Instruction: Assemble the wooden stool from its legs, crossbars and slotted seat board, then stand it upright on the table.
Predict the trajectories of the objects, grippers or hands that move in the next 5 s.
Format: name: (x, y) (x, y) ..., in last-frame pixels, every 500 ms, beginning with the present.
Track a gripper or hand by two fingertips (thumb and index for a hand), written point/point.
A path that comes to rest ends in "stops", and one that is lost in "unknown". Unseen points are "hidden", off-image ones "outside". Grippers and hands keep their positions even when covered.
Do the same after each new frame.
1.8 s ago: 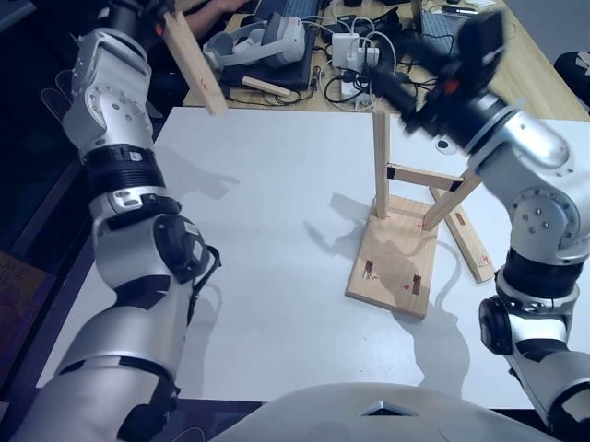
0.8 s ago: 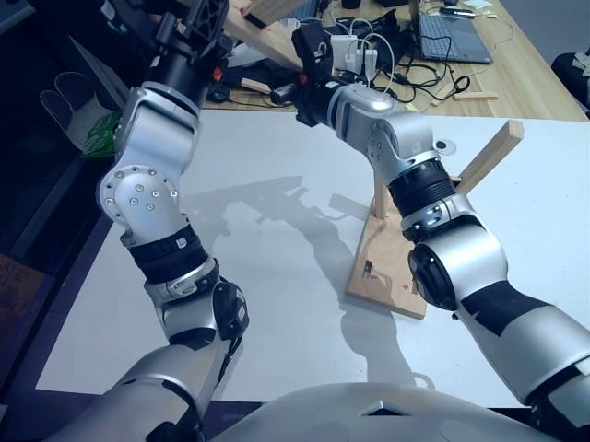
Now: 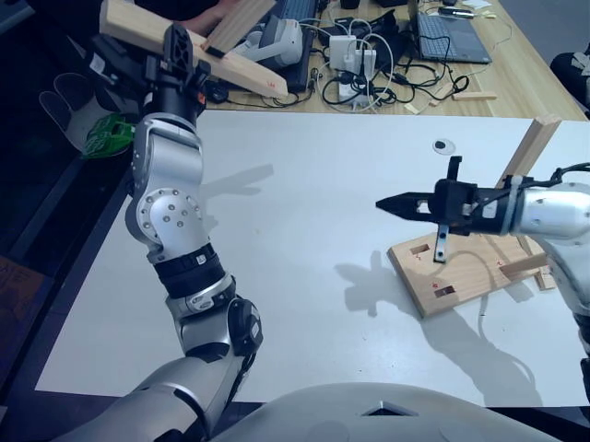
slotted wooden seat board: (458, 267) (460, 269) (449, 267) (415, 258) (400, 257) (397, 255) (384, 242) (380, 232) stops
wooden leg 1: (516, 177) (517, 179) (489, 175) (415, 161) (386, 163) (386, 160) (393, 148) (401, 142) stops
wooden leg 2: (567, 254) (572, 255) (552, 238) (502, 188) (476, 178) (474, 179) (472, 184) (469, 187) stops
wooden crossbar with black ends: (542, 215) (545, 217) (520, 209) (456, 183) (429, 180) (428, 178) (427, 173) stops
wooden leg 3: (192, 49) (200, 74) (205, 77) (235, 81) (294, 110) (270, 114) (279, 118) (310, 154) (316, 167) (321, 168) (328, 168)
wooden crossbar with black ends: (242, 20) (247, 41) (250, 45) (284, 57) (351, 102) (327, 107) (334, 117) (357, 178) (356, 195) (360, 198) (363, 203)
left gripper: (164, 33)/(177, 23) (175, 61)/(185, 52) (180, 63)/(190, 55) (212, 64)/(224, 58) (271, 84)/(291, 84) (249, 88)/(269, 88) (262, 95)/(280, 94) (306, 133)/(321, 135) (314, 146)/(327, 151) (321, 148)/(333, 154) (330, 150)/(342, 157)
right gripper: (376, 204)/(378, 202) (455, 308)/(457, 305) (539, 314)/(542, 310) (461, 243)/(463, 240) (452, 239)/(453, 236) (459, 289)/(460, 286) (408, 283)/(410, 279) (423, 289)/(425, 286) (457, 276)/(459, 273) (457, 271)/(459, 269) (450, 268)/(452, 265)
hand on the left: (238, 7)/(247, 2) (247, 8)/(254, 4) (247, 18)/(255, 11) (243, 15)/(250, 8) (244, 9)/(252, 3) (244, 10)/(252, 4) stops

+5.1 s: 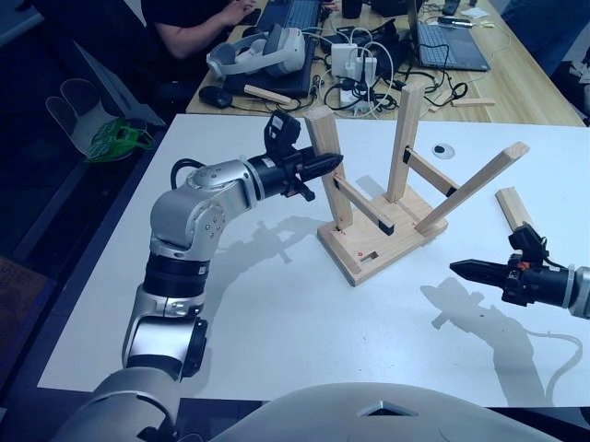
slotted wooden seat board: (383, 234) (365, 219) (347, 200) stops
wooden leg 1: (404, 145) (370, 130) (334, 115) (326, 115) (328, 113) stops
wooden leg 2: (471, 189) (441, 163) (403, 130) (399, 125) (401, 124) stops
wooden crossbar with black ends: (431, 172) (401, 153) (367, 129) (361, 128) (363, 125) stops
wooden leg 3: (329, 168) (318, 169) (301, 161) stops
wooden crossbar with black ends: (363, 204) (354, 199) (344, 181) stops
wooden leg 4: (528, 237) (528, 236) (527, 237) (527, 237) (528, 236) (528, 236) (534, 238) (543, 241) (541, 234) (530, 144) (490, 34)
left gripper: (332, 150)/(344, 157) (315, 153)/(329, 159) (291, 146)/(310, 148) (290, 153)/(309, 155) (253, 88)/(310, 84) (220, 33)/(309, 36) (219, 32)/(309, 37) (224, 41)/(311, 39) (203, 26)/(291, 24) (225, 0)/(300, 0) (326, 5)/(379, 3)
right gripper: (449, 267)/(451, 264) (449, 260)/(451, 257) (451, 245)/(453, 242) (449, 241)/(452, 238) (480, 243)/(486, 241) (519, 245)/(527, 242) (524, 249)/(544, 248) (518, 253)/(549, 256) (530, 251)/(549, 251) (514, 147)/(539, 149) (472, 27)/(500, 25)

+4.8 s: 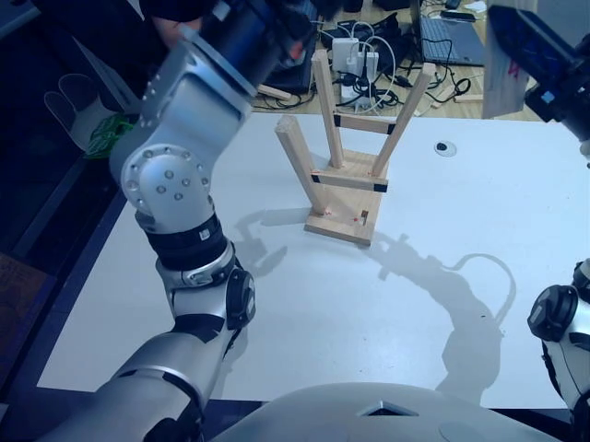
wooden leg 3: (301, 165) (301, 165) (301, 165) (301, 165) (301, 165) (301, 165) (301, 165) (301, 165) (301, 165) (301, 165) (324, 180)
wooden crossbar with black ends: (348, 180) (348, 180) (348, 180) (348, 180) (348, 180) (348, 180) (348, 180) (348, 180) (348, 180) (348, 180) (372, 186)
wooden leg 4: (509, 28) (463, 44) (417, 60) (415, 61) (382, 72) (386, 99) (419, 128) (417, 127) (442, 92) (470, 85) (470, 159)
left gripper: (300, 0)/(355, 0) (366, 12)/(415, 6) (433, 23)/(475, 13) (422, 34)/(456, 29) (389, 63)/(413, 78) (378, 117)/(395, 144) (392, 170)/(407, 199) (392, 167)/(407, 193) (323, 0)/(349, 30) (221, 57)/(265, 70) (296, 118)/(322, 133)
right gripper: (489, 9)/(516, 7) (447, 52)/(475, 52) (406, 96)/(433, 96) (406, 92)/(432, 90) (436, 92)/(443, 63) (423, 97)/(416, 51) (378, 102)/(373, 63) (380, 96)/(387, 74) (441, 9)/(456, 0) (482, 28)/(505, 29) (478, 122)/(495, 123)

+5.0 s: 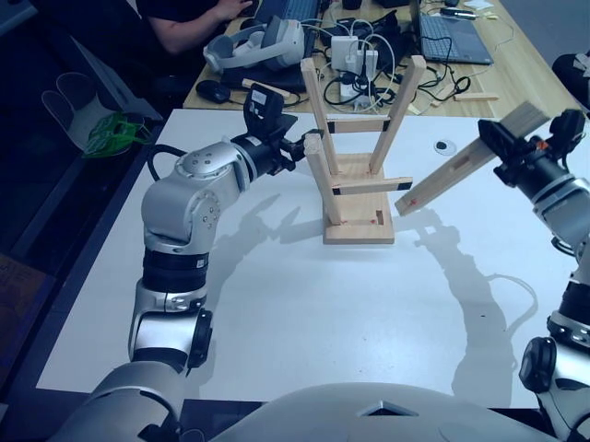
slotted wooden seat board: (357, 197) (352, 204) (351, 204) (347, 211) stops
wooden leg 1: (320, 118) (299, 131) (293, 134) (287, 146) (284, 148) (284, 149) (282, 147) (283, 151) (284, 152) (283, 152) (289, 147)
wooden leg 2: (396, 116) (373, 117) (365, 115) (353, 118) (348, 120) (346, 122) (343, 119) (349, 122) (349, 123) (348, 122) (358, 122)
wooden crossbar with black ends: (358, 125) (336, 132) (330, 134) (323, 141) (319, 143) stops
wooden leg 3: (324, 180) (330, 193) (335, 196) (343, 205) (346, 206) (347, 206) (351, 206) (345, 211) (348, 213) (351, 213) (363, 207)
wooden crossbar with black ends: (372, 186) (376, 191) (379, 190) (382, 192) (382, 191) (382, 191) (384, 189) (380, 197) (383, 197) (385, 196) (389, 189)
wooden leg 4: (470, 159) (460, 163) (436, 169) (419, 168) (412, 167) (411, 166) (417, 162) (420, 172) (421, 172) (421, 169) (401, 171)
left gripper: (296, 118)/(322, 133) (314, 127)/(341, 140) (313, 127)/(340, 139) (315, 122)/(342, 134) (314, 118)/(343, 130) (301, 96)/(331, 105) (236, 24)/(277, 27) (167, 0)/(214, 0) (160, 0)/(207, 0) (143, 0)/(189, 0) outside
right gripper: (478, 122)/(495, 123) (471, 127)/(487, 127) (440, 134)/(454, 134) (409, 137)/(421, 133) (398, 158)/(407, 158) (398, 134)/(415, 130) (391, 50)/(434, 33) (360, 175)/(369, 169) (349, 136)/(360, 131) (288, 120)/(296, 114) (260, 203)/(264, 198)
hand on the left: (244, 7)/(253, 3) (246, 10)/(255, 4) (246, 8)/(255, 3) (248, 11)/(257, 6) (245, 16)/(254, 9) (247, 17)/(256, 10) (242, 15)/(249, 9) (244, 20)/(251, 12) (245, 20)/(253, 12) (246, 16)/(254, 8) (244, 14)/(251, 7)

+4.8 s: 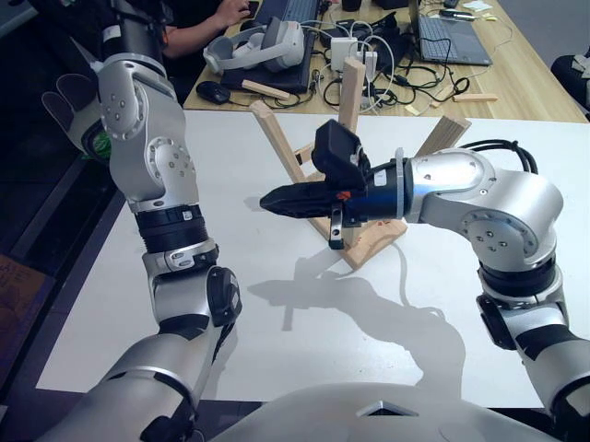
slotted wooden seat board: (347, 215) (350, 209) (354, 203) (355, 202) (354, 202) (351, 203) (350, 203) (351, 203) (352, 204) (353, 211) (356, 214)
wooden leg 1: (283, 152) (299, 140) (314, 128) (316, 126) (315, 126) (316, 123) (316, 123) (316, 123) (317, 124) (321, 128) (325, 129)
wooden leg 2: (348, 122) (374, 124) (401, 126) (406, 127) (405, 127) (407, 128) (407, 128) (407, 128) (408, 129) (413, 135) (418, 139)
wooden leg 3: (351, 213) (381, 198) (412, 184) (417, 181) (416, 181) (409, 183) (409, 183) (409, 183) (411, 185) (416, 191) (425, 193)
wooden crossbar with black ends: (385, 196) (395, 178) (405, 160) (407, 157) (406, 157) (403, 158) (403, 158) (403, 158) (404, 160) (408, 166) (415, 170)
wooden leg 4: (421, 169) (371, 173) (320, 176) (309, 177) (308, 178) (301, 174) (301, 174) (301, 174) (302, 175) (303, 178) (310, 176)
left gripper: outside outside (157, 81)/(202, 87) (204, 131)/(238, 134) (263, 195)/(284, 194) (281, 208)/(296, 208) (259, 202)/(276, 204) (279, 210)/(284, 211) (290, 213)/(294, 214) (290, 216)/(295, 218) (291, 217)/(296, 220)
right gripper: (260, 203)/(264, 198) outside outside outside (417, 225)/(420, 221) (406, 230)/(409, 227) (408, 227)/(411, 224) (409, 227)/(411, 224) (406, 228)/(409, 225) (409, 236)/(412, 233) (414, 241)/(416, 238)
hand on the left: (243, 14)/(251, 6) (244, 14)/(252, 8) (244, 15)/(252, 9) (244, 16)/(252, 10) (243, 17)/(251, 11) (246, 18)/(253, 11) (243, 17)/(250, 10) (242, 18)/(249, 11) (242, 19)/(250, 12) (241, 17)/(249, 10) (235, 21)/(242, 14)

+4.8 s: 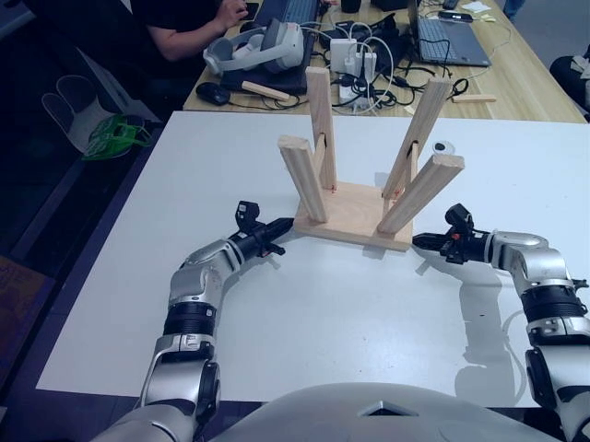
wooden crossbar with black ends: (318, 157) (325, 150) (323, 145) (321, 143) (321, 143) (321, 143) (319, 158) (317, 168) stops
wooden leg 3: (419, 195) (434, 190) (432, 170) (426, 158) (425, 156) (425, 157) (423, 188) (421, 208) stops
wooden crossbar with black ends: (411, 170) (421, 168) (417, 160) (412, 154) (411, 154) (411, 154) (412, 170) (412, 180) stops
wooden leg 4: (304, 180) (318, 172) (316, 159) (310, 151) (309, 148) (309, 148) (306, 178) (304, 198) stops
left gripper: (290, 218)/(295, 220) (293, 216)/(298, 219) (291, 216)/(296, 219) (289, 216)/(293, 218) (287, 214)/(291, 217) (287, 214)/(290, 216) (293, 219)/(297, 221) (287, 219)/(292, 221) (270, 213)/(275, 215) (257, 209)/(262, 210) (258, 208)/(263, 209)
right gripper: (411, 241)/(414, 238) (417, 241)/(419, 238) (421, 236)/(423, 233) (422, 233)/(424, 229) (421, 233)/(423, 229) (420, 234)/(422, 230) (416, 243)/(418, 239) (420, 206)/(423, 203) (429, 137)/(436, 134) (437, 81)/(446, 79) outside
hand on the left: (241, 16)/(248, 8) (225, 28)/(233, 23) (218, 36)/(226, 33) outside outside outside outside outside outside outside outside

